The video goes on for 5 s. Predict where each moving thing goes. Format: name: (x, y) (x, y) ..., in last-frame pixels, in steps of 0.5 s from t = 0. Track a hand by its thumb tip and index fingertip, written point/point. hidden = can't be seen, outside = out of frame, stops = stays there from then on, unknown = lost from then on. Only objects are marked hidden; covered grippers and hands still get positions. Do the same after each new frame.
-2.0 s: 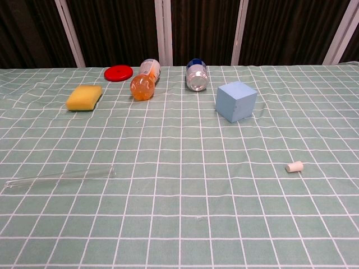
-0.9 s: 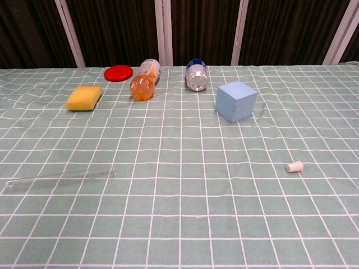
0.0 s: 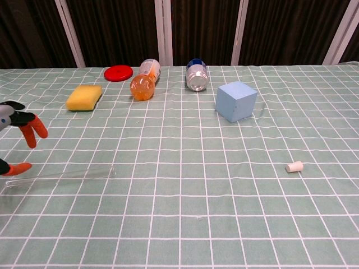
clear glass test tube: (61, 178) (61, 178) (61, 178) (61, 178) (60, 178) (59, 178) (62, 156) (70, 122) (73, 94) (79, 82) (90, 84)
left robot hand: (31, 165)/(45, 136) (57, 184)/(68, 163) (64, 189)/(72, 171) (64, 187)/(71, 173) (63, 186)/(70, 174) (66, 182)/(71, 173) (64, 161)/(70, 150) (68, 129)/(77, 118) (73, 99)/(84, 89) (80, 88)/(90, 80) (92, 89)/(101, 81)
right robot hand: outside outside outside outside outside outside outside outside outside (350, 151)/(340, 131) (319, 171)/(313, 154)

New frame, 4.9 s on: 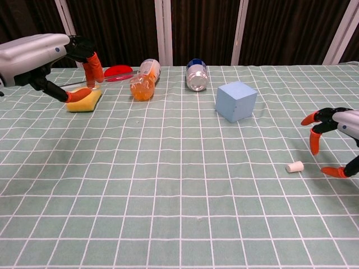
clear glass test tube: (90, 85) (93, 82) (93, 80) (92, 79) (91, 80) (96, 86) (125, 93) (159, 92) (168, 87) (173, 89) (177, 93)
small white stopper: (294, 167) (294, 167) (294, 167) (294, 167) (295, 167) (299, 158) (299, 113) (287, 63) (259, 51) (248, 53) (238, 56)
left robot hand: (91, 90)/(100, 81) (94, 88)/(104, 79) (94, 86)/(103, 77) (93, 85)/(102, 76) (92, 86)/(101, 78) (96, 91)/(105, 83) (122, 99)/(129, 90) (156, 99)/(161, 90) (166, 94)/(170, 85) (170, 96)/(174, 87) (176, 99)/(179, 91)
right robot hand: (321, 170)/(315, 154) (311, 174)/(305, 157) (309, 173)/(300, 156) (304, 176)/(296, 160) (302, 176)/(296, 160) (303, 164)/(302, 152) (302, 120)/(302, 107) (291, 71)/(291, 56) (264, 58)/(262, 42) (253, 59)/(251, 45) (243, 62)/(241, 47)

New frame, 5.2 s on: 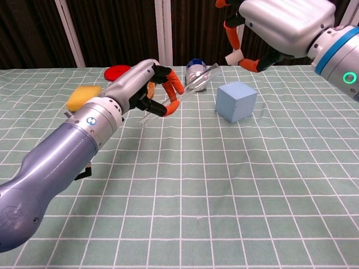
clear glass test tube: (179, 95) (176, 92) (179, 93) (178, 94) (180, 96) (182, 97) (183, 98) (185, 98) (184, 96) (173, 93) (154, 106)
small white stopper: (234, 57) (230, 60) (228, 60) (226, 62) (226, 62) (228, 61) (225, 66) (224, 67) (223, 64) (214, 65) (196, 90)
left robot hand: (178, 101)/(182, 93) (174, 99)/(178, 91) (177, 100)/(180, 92) (177, 101)/(180, 92) (178, 102)/(181, 94) (181, 103)/(183, 95) (182, 104)/(185, 95) (185, 104)/(188, 95) (184, 101)/(187, 93) (174, 99)/(177, 90) (154, 111)/(159, 103)
right robot hand: (240, 63)/(237, 49) (236, 66)/(233, 52) (234, 66)/(231, 52) (231, 67)/(229, 53) (232, 68)/(229, 54) (233, 67)/(231, 53) (231, 72)/(228, 58) (228, 73)/(224, 61) (227, 75)/(210, 44) (236, 72)/(201, 13) (250, 60)/(219, 0)

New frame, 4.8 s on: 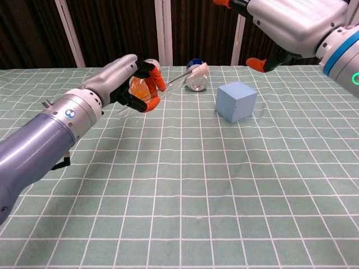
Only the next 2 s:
clear glass test tube: (159, 93) (146, 125) (142, 140) (140, 145) (140, 145)
small white stopper: (201, 71) (190, 118) (186, 139) (185, 144) (185, 144)
left robot hand: (159, 99)/(163, 90) (147, 131)/(152, 123) (144, 145)/(149, 137) (123, 136)/(134, 96) (3, 51)/(0, 17)
right robot hand: (247, 62)/(214, 1) (255, 56)/(227, 0) (259, 57)/(234, 0) (275, 63)/(261, 0) outside

